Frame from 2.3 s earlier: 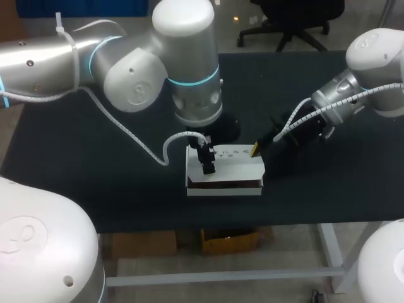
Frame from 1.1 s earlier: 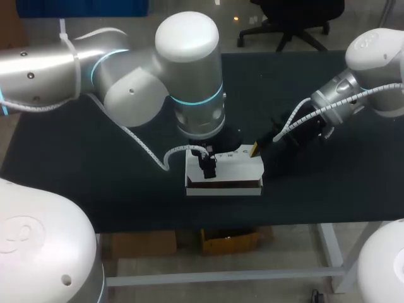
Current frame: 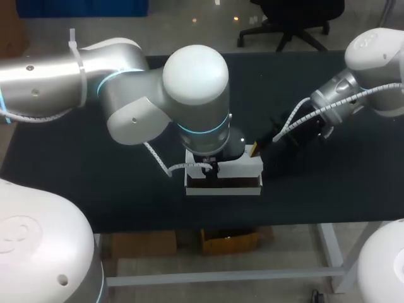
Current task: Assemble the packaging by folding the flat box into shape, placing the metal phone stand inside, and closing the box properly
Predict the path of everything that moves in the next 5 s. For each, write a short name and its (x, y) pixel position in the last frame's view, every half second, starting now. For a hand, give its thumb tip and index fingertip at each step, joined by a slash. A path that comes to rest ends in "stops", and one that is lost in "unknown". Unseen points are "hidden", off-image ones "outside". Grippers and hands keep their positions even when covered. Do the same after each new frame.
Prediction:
robot's left gripper: (211, 163) (212, 164) (210, 166) (210, 166) (211, 167) (211, 169) (211, 171) stops
robot's right gripper: (260, 160) (260, 161) (260, 160) (259, 160) (260, 161) (260, 161) (261, 160) (263, 161) (268, 159) stops

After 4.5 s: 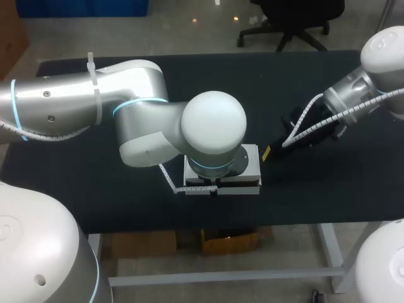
robot's left gripper: (211, 172) (211, 172) (211, 172) (211, 172) (211, 172) (211, 173) (209, 174) (206, 176) (203, 175) (195, 163) (193, 166)
robot's right gripper: (269, 160) (266, 160) (259, 164) (258, 169) stops

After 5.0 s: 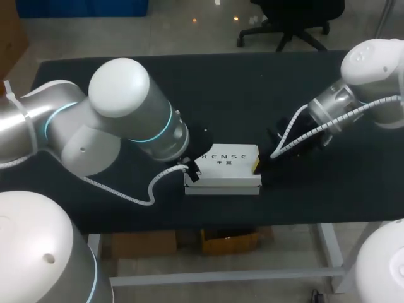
robot's left gripper: (193, 166) (194, 168) (193, 170) (193, 172) (193, 174) (195, 173) (194, 175) (194, 174) (198, 170) (197, 177) (200, 184)
robot's right gripper: (259, 171) (259, 171) (260, 173) (259, 178) (259, 179) (260, 177) (260, 181) (260, 181) (272, 169) (295, 155) (323, 143)

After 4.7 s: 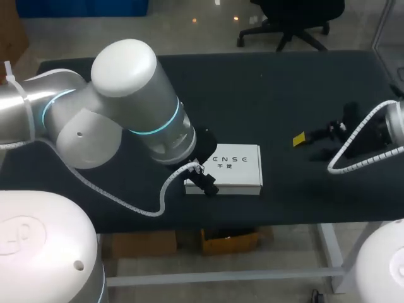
white cardboard box: (223, 170) (223, 170) (223, 170) (223, 170) (223, 170) (223, 170) (223, 170) (223, 168) (220, 162) (217, 155) (213, 146)
human hand: outside outside outside outside outside outside (101, 1)/(96, 4) (144, 4)/(139, 8) (173, 4)/(169, 8) (203, 4)/(199, 9) (229, 6)/(225, 11)
robot's left gripper: (199, 180) (202, 188) (207, 191) (209, 193) (224, 205) (229, 205) (231, 204) (229, 199) (226, 192) (222, 182) (214, 167)
robot's right gripper: (306, 151) (334, 137) (346, 135) (351, 131) (362, 119) (358, 109) (357, 107) (357, 106) (350, 103) (346, 101) (346, 101)

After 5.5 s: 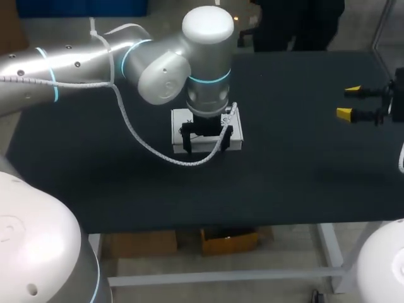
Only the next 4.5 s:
white cardboard box: (207, 130) (205, 120) (204, 109) (203, 96) (198, 85) (197, 82) stops
robot's left gripper: (206, 148) (202, 137) (202, 124) (201, 110) (196, 99) (195, 93) (190, 98) (176, 103) (162, 109) (156, 107)

